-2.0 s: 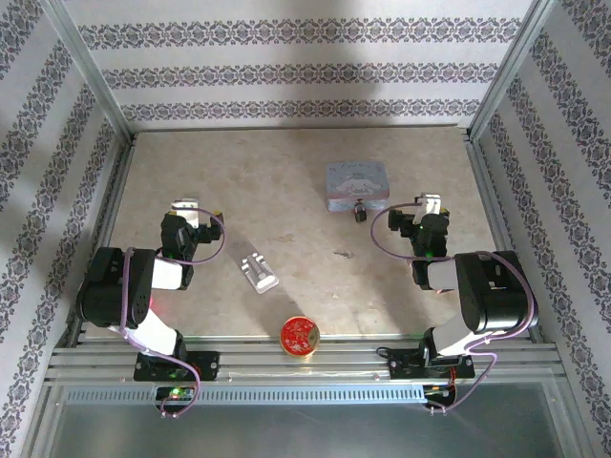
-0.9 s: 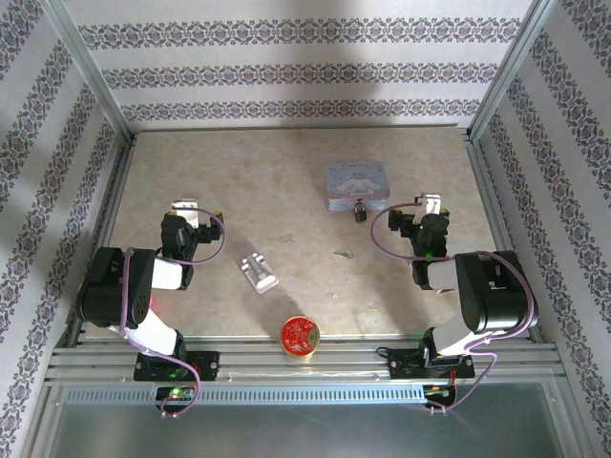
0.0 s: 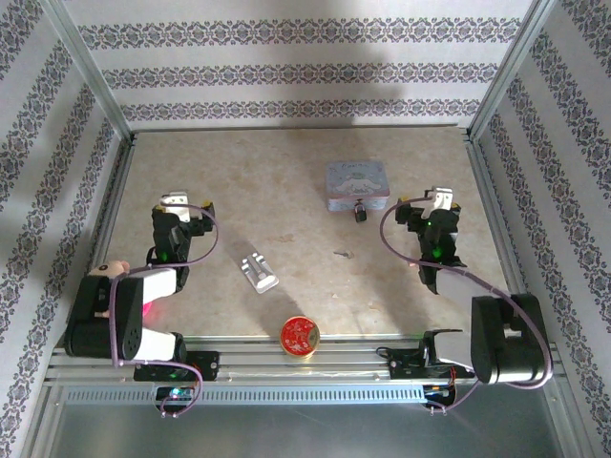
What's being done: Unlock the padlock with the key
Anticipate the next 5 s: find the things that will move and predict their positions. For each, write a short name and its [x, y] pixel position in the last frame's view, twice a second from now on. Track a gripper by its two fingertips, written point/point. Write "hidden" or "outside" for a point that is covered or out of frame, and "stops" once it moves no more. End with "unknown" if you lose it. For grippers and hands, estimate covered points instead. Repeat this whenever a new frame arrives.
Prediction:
robot's left gripper: [171, 204]/[205, 202] [160, 203]/[194, 197] [215, 214]/[248, 217] [223, 218]/[255, 217] [226, 220]/[257, 217] stops
robot's right gripper: [407, 198]/[442, 203] [399, 211]/[434, 217] [372, 235]/[405, 239] [368, 248]/[391, 251] [354, 252]/[371, 252] [345, 257]/[361, 256] [341, 254]/[357, 253] [343, 249]/[357, 248] [341, 254]/[352, 253] stops

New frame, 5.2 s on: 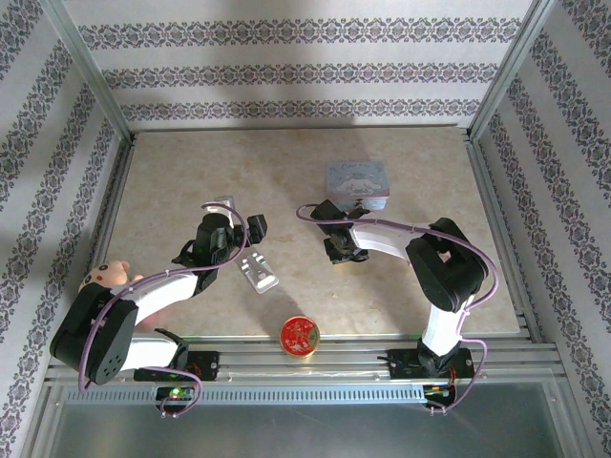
small silver key: hidden hidden hidden [319, 232] [306, 225] [301, 223] [300, 222] [298, 221] [294, 219] [289, 217] [284, 215]
robot's left gripper: [230, 221]/[260, 218] [230, 221]/[260, 217] [239, 215]/[268, 214] [259, 206]/[283, 210] [280, 213]/[291, 216] [289, 213]/[296, 217] [293, 214]/[298, 216] [296, 211]/[298, 213] [298, 211]/[298, 211] [288, 206]/[288, 206] [281, 205]/[282, 205]
robot's right gripper: [343, 254]/[348, 253] [345, 251]/[346, 251] [338, 245]/[339, 245] [320, 235]/[320, 235] [309, 228]/[309, 228] [304, 229]/[305, 228] [302, 226]/[302, 226] [302, 227]/[302, 227] [302, 226]/[305, 224] [308, 220]/[316, 218] [296, 224]/[307, 220]

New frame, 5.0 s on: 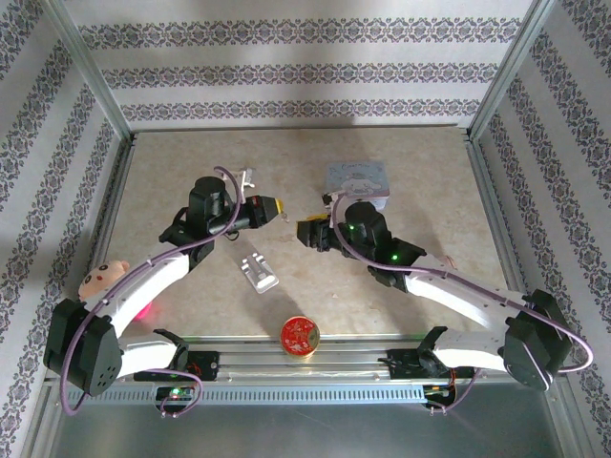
robot's left gripper: [282, 205]/[282, 205] [269, 205]/[270, 205] [266, 210]/[267, 210] [266, 209]/[266, 209] [265, 208]/[266, 208] [262, 203]/[271, 199] [274, 201]/[280, 200] [280, 206]/[284, 206] [284, 209]/[284, 209] [284, 202]/[284, 202] [285, 200]/[285, 200]
robot's right gripper: [296, 224]/[307, 221] [280, 221]/[293, 214] [264, 225]/[277, 215] [265, 224]/[277, 214] [269, 216]/[269, 216] [285, 222]/[285, 222] [282, 223]/[282, 223] [281, 219]/[281, 219] [281, 219]/[281, 218] [281, 220]/[284, 217] [283, 215]/[286, 212]

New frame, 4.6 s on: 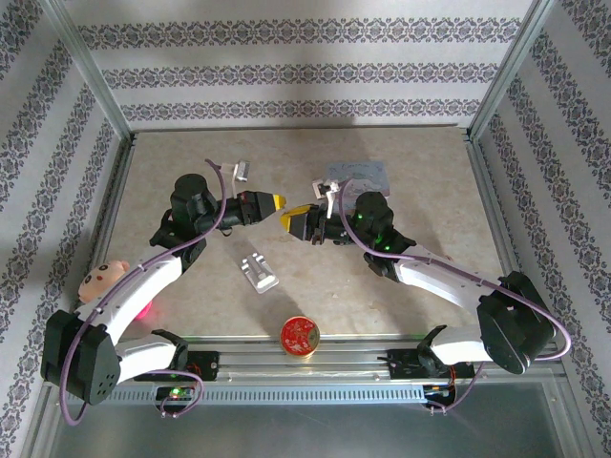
small black padlock: hidden hidden hidden hidden [360, 212] [360, 212] [359, 212] [348, 219] [329, 231] stops
light blue tin box: [357, 186] [357, 186] [357, 186] [357, 186] [357, 186] [357, 186] [355, 186] [340, 195] [321, 207] stops
robot's left gripper: [284, 200]/[284, 200] [285, 199]/[285, 199] [285, 198]/[285, 198] [270, 195]/[283, 191] [281, 196]/[304, 190] [304, 194]/[327, 187] [316, 188]/[334, 182] [312, 198]/[327, 193] [284, 218]/[299, 212] [286, 204]/[298, 198] [289, 199]/[300, 193]
robot's right gripper: [281, 219]/[284, 216] [283, 215]/[286, 211] [283, 214]/[284, 214] [310, 210]/[310, 210] [393, 194]/[393, 194] [396, 178]/[396, 178] [387, 173]/[387, 173] [372, 178]/[372, 178] [323, 198]/[323, 199] [332, 191]/[332, 191] [358, 200]/[358, 201]

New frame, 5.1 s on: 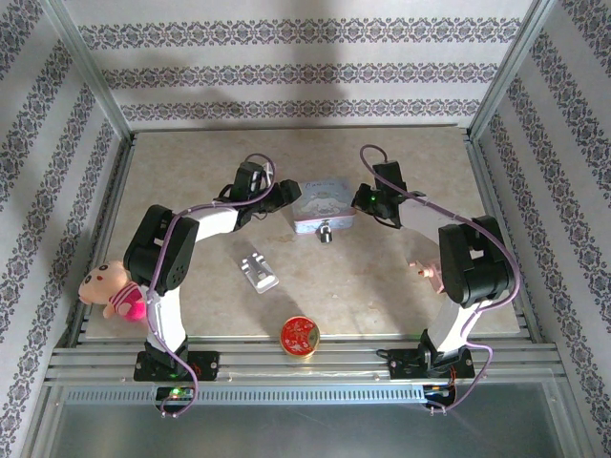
small silver key: hidden hidden hidden [383, 219] [384, 223] [382, 224] [380, 226] [380, 226] [379, 227] [376, 242] [365, 255]
robot's left gripper: [288, 197]/[300, 191] [280, 197]/[292, 190] [268, 217]/[286, 210] [294, 240]/[318, 240] [296, 229]/[321, 230] [301, 223]/[325, 224] [305, 225]/[322, 227] [306, 228]/[322, 230] [306, 227]/[321, 228] [311, 226]/[320, 227] [315, 231]/[324, 229]
robot's right gripper: [357, 201]/[357, 201] [349, 203]/[349, 204] [367, 205]/[367, 205] [380, 226]/[380, 226] [381, 232]/[381, 232] [380, 233]/[380, 233] [378, 234]/[379, 234] [377, 233]/[378, 234] [377, 234]/[377, 235] [376, 245]/[376, 245] [363, 265]/[363, 265]

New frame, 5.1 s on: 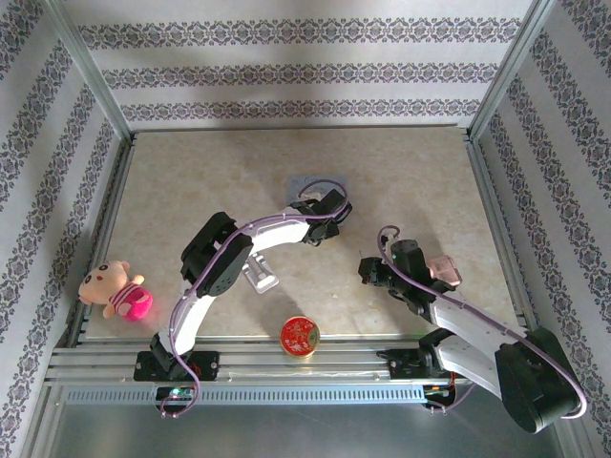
small silver key: [362, 258] [347, 260] [344, 257] [343, 253] [341, 250] [334, 252] [326, 255] [322, 253] [320, 249] stops
small black padlock: hidden hidden hidden hidden [333, 235] [324, 235] [313, 236] stops
light blue tin box: [318, 200] [319, 202] [321, 203] [323, 203] [324, 204] [315, 205] [304, 205] stops
robot's left gripper: [316, 232]/[325, 229] [322, 234]/[330, 230] [332, 238]/[340, 234] [332, 237]/[340, 233] [333, 238]/[341, 233] [320, 240]/[328, 235] [306, 237]/[314, 232] stops
robot's right gripper: [360, 264]/[360, 264] [344, 265]/[344, 265] [341, 256]/[341, 256] [342, 252]/[342, 252] [341, 255]/[341, 255] [341, 258]/[341, 258] [325, 260]/[325, 260] [325, 259]/[325, 259] [320, 254]/[320, 254] stops

